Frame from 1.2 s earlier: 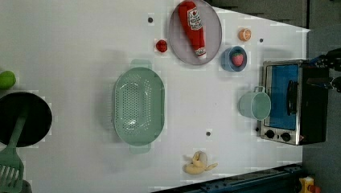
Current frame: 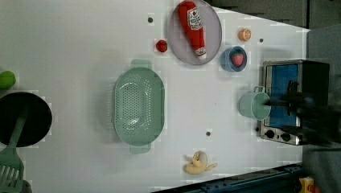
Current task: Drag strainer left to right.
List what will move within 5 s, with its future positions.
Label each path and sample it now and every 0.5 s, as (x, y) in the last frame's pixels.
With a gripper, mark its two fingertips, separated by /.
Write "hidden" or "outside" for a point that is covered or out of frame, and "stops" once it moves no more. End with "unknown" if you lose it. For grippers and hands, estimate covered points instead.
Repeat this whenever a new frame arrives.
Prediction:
green oval strainer: (139, 106) (139, 106) (139, 106) (139, 106) (139, 106) (144, 104) (155, 103) (175, 107) (198, 104) (216, 101) (229, 102)
black robot gripper: (264, 103)/(280, 128) (193, 104)/(206, 132) (146, 102)/(155, 130) (137, 95)/(141, 121) (139, 97)/(143, 122) (148, 93)/(151, 118) (160, 92)/(161, 117) (178, 97)/(180, 120) (200, 95)/(201, 117) (217, 91)/(218, 112) (230, 91)/(229, 112)

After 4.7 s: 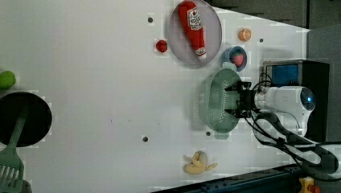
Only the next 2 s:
green oval strainer: (223, 101) (233, 102) stops
black robot gripper: (224, 90)/(224, 110) (233, 92)/(233, 113) (233, 95)/(237, 116) (276, 91)/(278, 117) (306, 89)/(305, 118)

